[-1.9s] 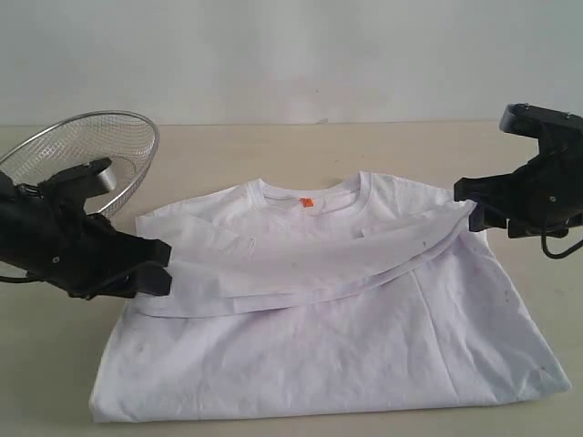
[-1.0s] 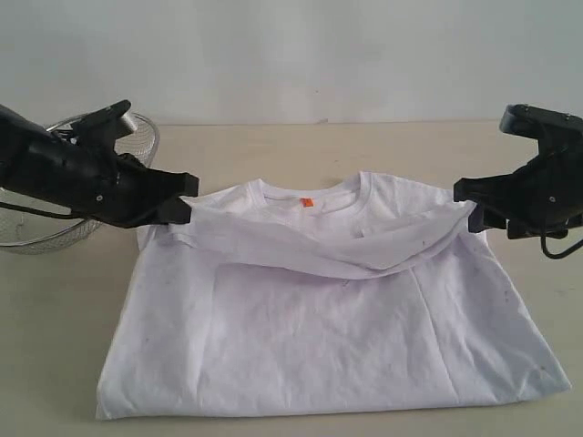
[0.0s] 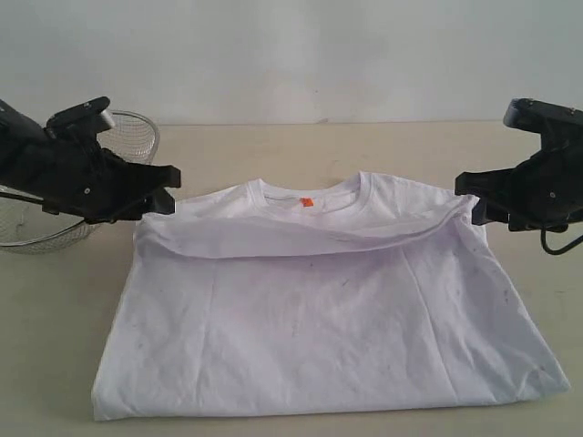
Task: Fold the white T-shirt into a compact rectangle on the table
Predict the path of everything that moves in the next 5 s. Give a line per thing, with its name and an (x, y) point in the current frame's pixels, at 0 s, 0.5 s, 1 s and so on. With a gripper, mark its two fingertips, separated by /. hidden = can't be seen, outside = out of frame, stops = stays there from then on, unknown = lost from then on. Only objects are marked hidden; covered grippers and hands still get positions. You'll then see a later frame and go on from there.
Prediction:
robot's left gripper: (142, 214)/(173, 207) (171, 179)/(192, 173) (180, 208)/(184, 208) (192, 249)/(196, 249) (192, 247)/(196, 247) (196, 261)/(200, 260) (195, 240)/(199, 240) (167, 252)/(171, 252) (179, 286)/(183, 287) (187, 253)/(191, 254) (158, 174)/(162, 175)
robot's right gripper: (473, 218)/(507, 225) (481, 221)/(496, 223) (448, 196)/(449, 196) (382, 272)/(383, 272) (384, 264)/(384, 264) (376, 171)/(376, 171) (354, 229)/(354, 229) (297, 252)/(297, 252) (290, 223)/(290, 223) (288, 207)/(288, 207) (316, 251)/(317, 251)

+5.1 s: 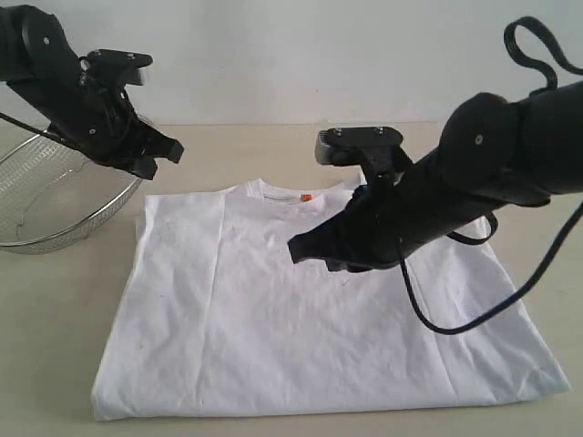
robot's left gripper: (148, 175)/(153, 176) (235, 216)/(238, 217) (265, 210)/(268, 210) (275, 204)/(278, 204) (279, 211)/(281, 211) (280, 217)/(282, 217) (274, 209)/(276, 210) (261, 155)/(264, 155) (210, 238)/(214, 239) (203, 258)/(206, 259) (203, 256)/(206, 257)
robot's right gripper: (327, 264)/(328, 264) (419, 221)/(419, 221) (424, 223)/(425, 223) (421, 222)/(421, 222) (421, 222)/(421, 222) (420, 222)/(421, 222) (419, 232)/(419, 232) (488, 203)/(488, 203) (486, 214)/(512, 229) (485, 246)/(514, 269) (473, 253)/(498, 280)

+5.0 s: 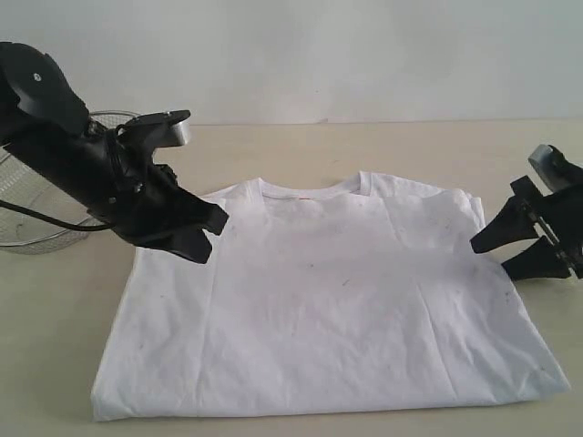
white T-shirt: (320, 301) (320, 301) (321, 301) (323, 300) (317, 300) (311, 300) (292, 299) (262, 297) (253, 297) (247, 297) (244, 298)
robot's left gripper: (203, 257)/(206, 258) (203, 252)/(207, 253) (201, 253)/(204, 254) (199, 260)/(202, 261) (199, 260)/(202, 261) (190, 221)/(193, 221) (176, 206)/(180, 207) (158, 217)/(162, 218) (150, 204)/(154, 205) (145, 208)/(149, 210) (145, 209)/(149, 211)
robot's right gripper: (473, 253)/(498, 280) (439, 261)/(465, 284) (456, 277)/(456, 278) (469, 270)/(470, 270) (493, 249)/(493, 249) (424, 241)/(425, 241) (304, 249)/(305, 249) (253, 235)/(254, 235) (219, 244)/(219, 244) (187, 229)/(187, 229) (152, 219)/(200, 236)

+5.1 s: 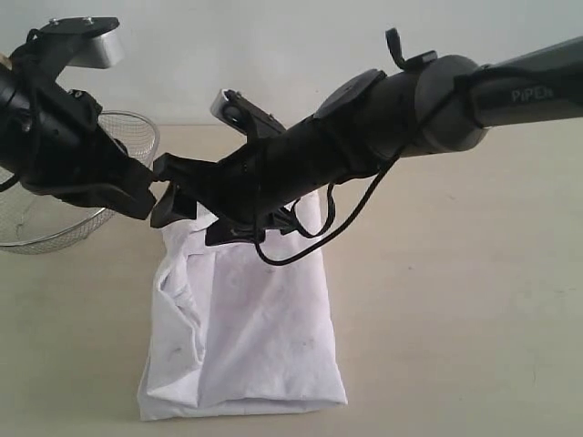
white T-shirt: (243, 299) (243, 299) (243, 299) (243, 299) (243, 299) (243, 299) (242, 299) (241, 299) (239, 299) (231, 300) (223, 302)
robot's left gripper: (145, 209)/(149, 211) (142, 210)/(146, 212) (167, 197)/(201, 230) (215, 189)/(243, 223) (216, 210)/(241, 240) (227, 225)/(230, 228) (230, 236)/(239, 246) (201, 227)/(203, 229) (176, 211)/(179, 213) (156, 201)/(176, 213) (169, 184)/(186, 191)
robot's right gripper: (150, 220)/(199, 238) (225, 183)/(258, 191) (372, 217)/(403, 224) (383, 220)/(413, 228) stops

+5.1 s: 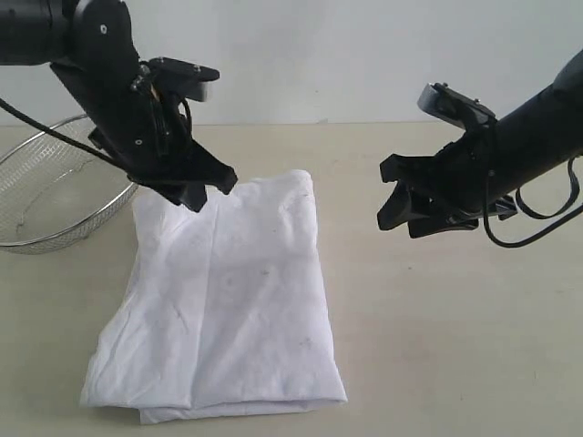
white T-shirt: (221, 302) (221, 302) (221, 302) (220, 303) (213, 304) (207, 305) (207, 306) (206, 308) (235, 302) (300, 277) (380, 247)
robot's left gripper: (183, 202)/(200, 209) (181, 246)/(197, 253) (161, 262)/(176, 271) (145, 281)/(159, 291) (145, 280)/(159, 291) (149, 297)/(163, 307) (149, 297)/(163, 307) (154, 262)/(190, 282) (140, 214)/(189, 227) (145, 214)/(197, 218) (79, 222)/(131, 226)
robot's right gripper: (377, 223)/(407, 231) (328, 255)/(350, 267) (310, 252)/(341, 275) (274, 262)/(310, 279) (268, 265)/(295, 284) (245, 274)/(274, 290) (253, 281)/(255, 282) (256, 278)/(258, 279) (275, 280)/(277, 281) (341, 235)/(342, 236) (439, 190)/(440, 191)

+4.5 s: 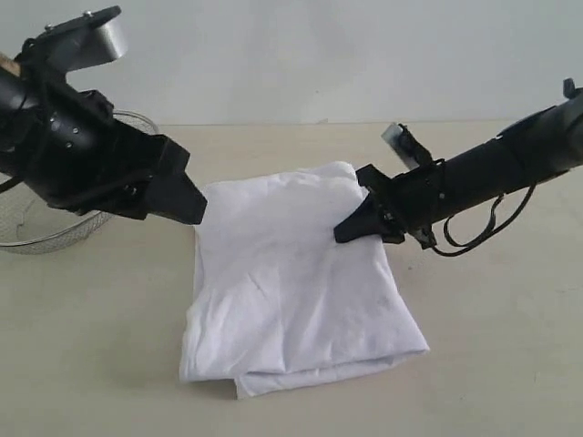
white T-shirt: (295, 280) (375, 249) (455, 219) stops
robot's left gripper: (148, 210)/(200, 213) (84, 227)/(137, 231) (63, 213)/(113, 218) (64, 214)/(114, 218) (64, 214)/(115, 218) (64, 214)/(115, 218) (65, 213)/(115, 218) (105, 233)/(111, 234) (73, 238)/(73, 240) outside outside
robot's right gripper: (337, 240)/(339, 241) (432, 189)/(434, 190) (495, 189)/(496, 190) (497, 203)/(499, 204) (498, 204)/(500, 205) (487, 194)/(513, 214) (528, 136)/(568, 159) (548, 148)/(548, 148) (399, 310)/(399, 310) (409, 423)/(409, 423) (409, 423)/(409, 423)

